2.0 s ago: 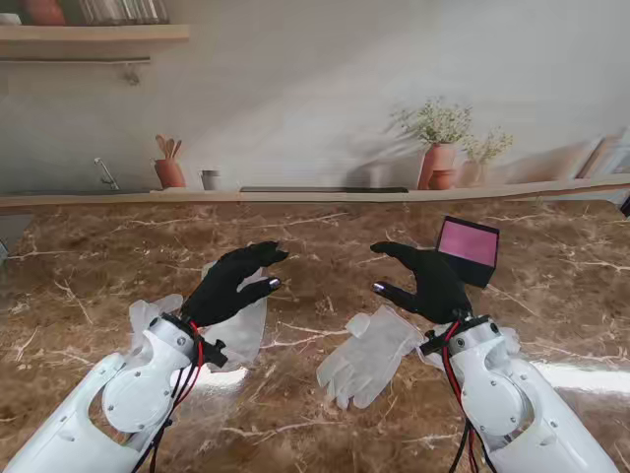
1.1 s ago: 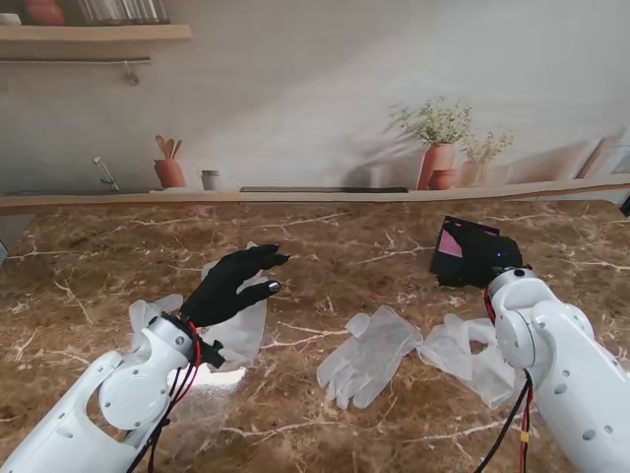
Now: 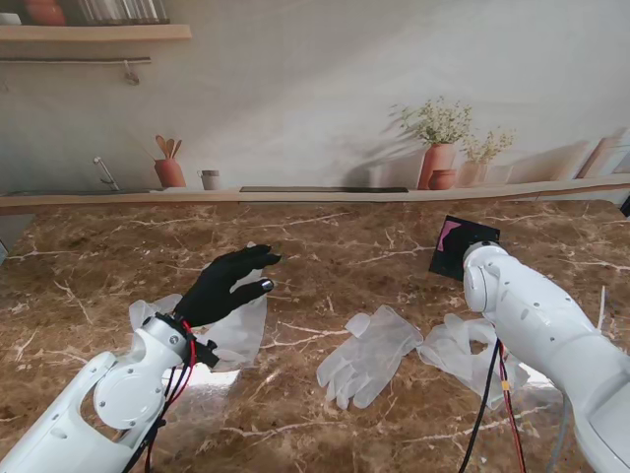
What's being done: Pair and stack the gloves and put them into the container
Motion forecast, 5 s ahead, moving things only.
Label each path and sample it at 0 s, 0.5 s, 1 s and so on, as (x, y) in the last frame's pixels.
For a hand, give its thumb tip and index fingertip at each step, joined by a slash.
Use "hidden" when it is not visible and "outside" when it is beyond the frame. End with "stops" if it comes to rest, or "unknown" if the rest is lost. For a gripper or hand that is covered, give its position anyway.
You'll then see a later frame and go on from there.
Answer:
black box with pink interior: (466, 251) (444, 251) (391, 251) (350, 250) (340, 250) (339, 251) (331, 254) stops
left robot hand: (273, 284)/(281, 258) (270, 284)/(278, 258) (269, 286)/(278, 258) (268, 286)/(277, 258) (266, 286)/(275, 258) (264, 286)/(273, 258) (263, 287)/(272, 258) (262, 288)/(271, 259) (265, 289)/(274, 260) (272, 293)/(282, 265) (277, 298)/(286, 271)
right robot hand: (446, 261)/(446, 242) (424, 260)/(422, 242) (376, 262)/(373, 244) (338, 262)/(330, 246) (323, 263)/(314, 248) (322, 263)/(313, 248) (321, 270)/(310, 260) (321, 270)/(312, 258) (314, 269)/(318, 237) (345, 298)/(355, 258) (374, 320)/(388, 283)

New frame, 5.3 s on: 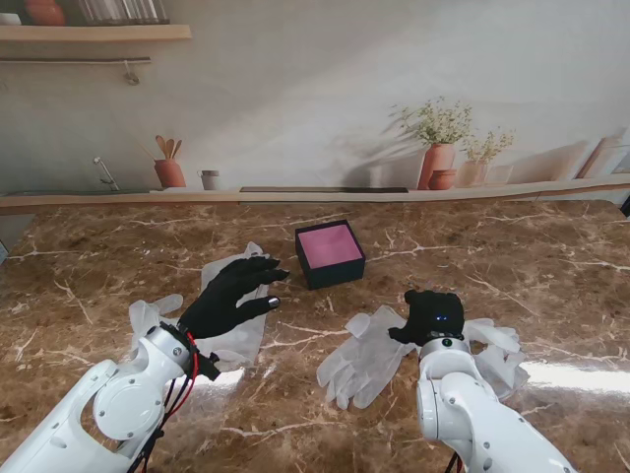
translucent white glove: (367, 356) (371, 355) (371, 354) (362, 353) (349, 352) (328, 350) (307, 348) (310, 376) (314, 406) (308, 397) (326, 368)
left robot hand: (279, 302)/(288, 274) (279, 302)/(288, 275) (279, 303)/(289, 275) (291, 320)/(299, 279) (301, 331)/(306, 286) (304, 325)/(305, 295) (307, 318)/(304, 304) (299, 351)/(298, 335) (291, 384)/(291, 368) (295, 365)/(292, 350) (313, 337)/(308, 321)
right robot hand: (390, 332)/(407, 298) (393, 338)/(400, 312) (393, 341)/(391, 320) (375, 326)/(369, 313) (357, 315)/(349, 305) (348, 317)/(338, 301) (340, 319)/(326, 297) (336, 349)/(324, 332) (332, 380)/(322, 369) (330, 350)/(322, 341) (342, 312)/(334, 304)

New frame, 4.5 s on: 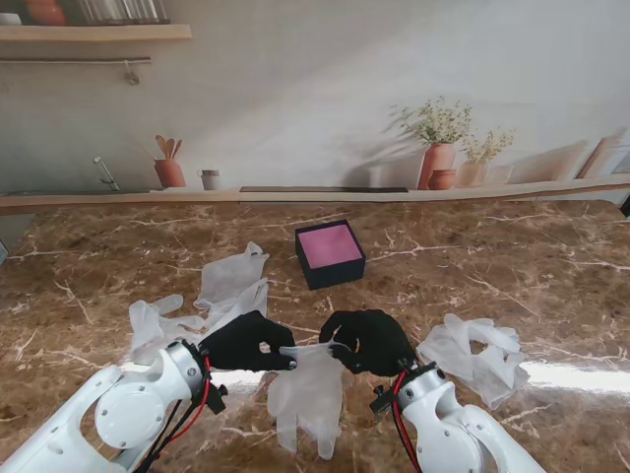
translucent white glove: (308, 396) (327, 367) stops
translucent white glove: (466, 343) (466, 343) (466, 343) (466, 343) (466, 343) (466, 343) (466, 343) (466, 343) (468, 342) (462, 346) (411, 334)
left robot hand: (295, 364)/(292, 349) (314, 336)/(309, 320) (307, 327)/(303, 312) (301, 317)/(298, 300) (299, 305)/(297, 277) (290, 299)/(291, 269) (284, 297)/(287, 266) (285, 298)/(287, 266) (287, 298)/(289, 266) (291, 301)/(294, 268) (296, 312)/(300, 277)
right robot hand: (330, 349)/(322, 340) (343, 310)/(335, 303) (345, 312)/(339, 297) (350, 311)/(347, 288) (367, 302)/(369, 273) (411, 312)/(416, 285) (444, 332)/(451, 310) (429, 360)/(428, 331) (423, 357)/(421, 341) (418, 337)/(418, 327) (393, 311)/(392, 302)

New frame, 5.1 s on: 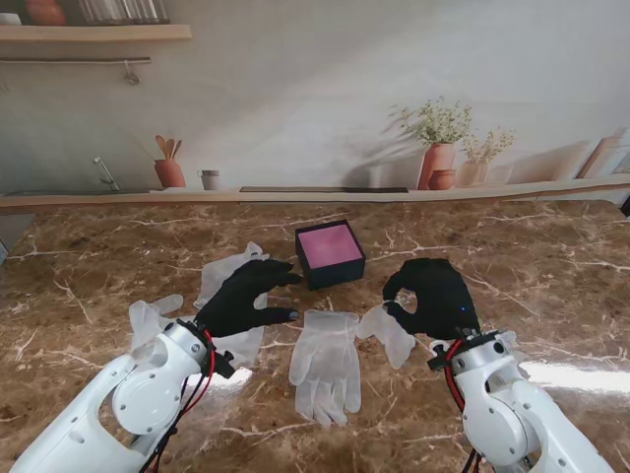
translucent white glove: (399, 331) (343, 331) (338, 329) (336, 318) (334, 313) (323, 322) (322, 339) (317, 350) (313, 365) (311, 380) (309, 404)
left robot hand: (297, 314)/(301, 279) (310, 318)/(316, 277) (308, 309)/(310, 270) (321, 341)/(324, 295) (337, 339)/(324, 292) (325, 310)/(317, 288) (320, 315)/(315, 294) (316, 324)/(314, 304) (308, 339)/(308, 321) (301, 358)/(302, 342) (299, 390)/(302, 372)
right robot hand: (387, 305)/(386, 297) (349, 293)/(351, 284) (340, 284)/(340, 274) (336, 268)/(338, 258) (329, 264)/(332, 255) (340, 270)/(341, 256) (354, 304)/(352, 264) (348, 343)/(347, 291) (343, 349)/(347, 318) (341, 365)/(347, 346) (341, 391)/(347, 370)

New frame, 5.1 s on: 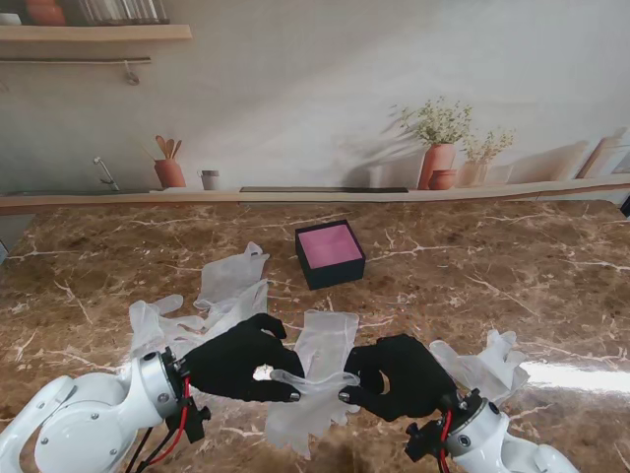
translucent white glove: (309, 409) (313, 403) (320, 382) (320, 373) (321, 368) stops
left robot hand: (299, 396)/(302, 377) (303, 377)/(304, 361) (318, 343)/(317, 327) (319, 328)/(319, 312) (321, 323)/(322, 307) (320, 322)/(322, 304) (317, 320)/(319, 301) (308, 315)/(309, 291) (298, 309)/(299, 282) stops
right robot hand: (341, 395)/(346, 373) (336, 384)/(345, 363) (339, 341)/(348, 323) (339, 323)/(349, 308) (341, 318)/(351, 304) (344, 317)/(353, 303) (348, 318)/(355, 305) (341, 318)/(346, 300) (334, 322)/(335, 296) (333, 340)/(327, 306) (327, 336)/(320, 316)

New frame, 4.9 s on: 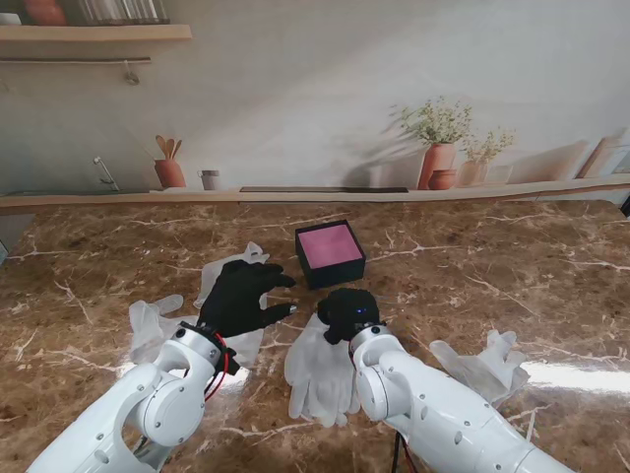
translucent white glove: (326, 368) (326, 370) (331, 355) (334, 348) (329, 358) stops
translucent white glove: (320, 367) (320, 370) (327, 353) (331, 346) (325, 356) (324, 358) (323, 358) (323, 358) (324, 358) stops
left robot hand: (295, 308)/(295, 283) (294, 307)/(293, 286) (291, 305)/(291, 281) (288, 301)/(285, 276) (288, 302)/(285, 277) (288, 303)/(285, 278) (286, 302)/(283, 277) (282, 301)/(279, 275) stops
right robot hand: (328, 337)/(321, 316) (326, 334)/(316, 316) (337, 311)/(330, 296) (338, 311)/(329, 298) (323, 353)/(316, 339) (310, 371)/(314, 355) (307, 369)/(310, 348) (314, 362)/(291, 341) (321, 356)/(280, 336) (324, 354)/(297, 340) (327, 353)/(307, 346)

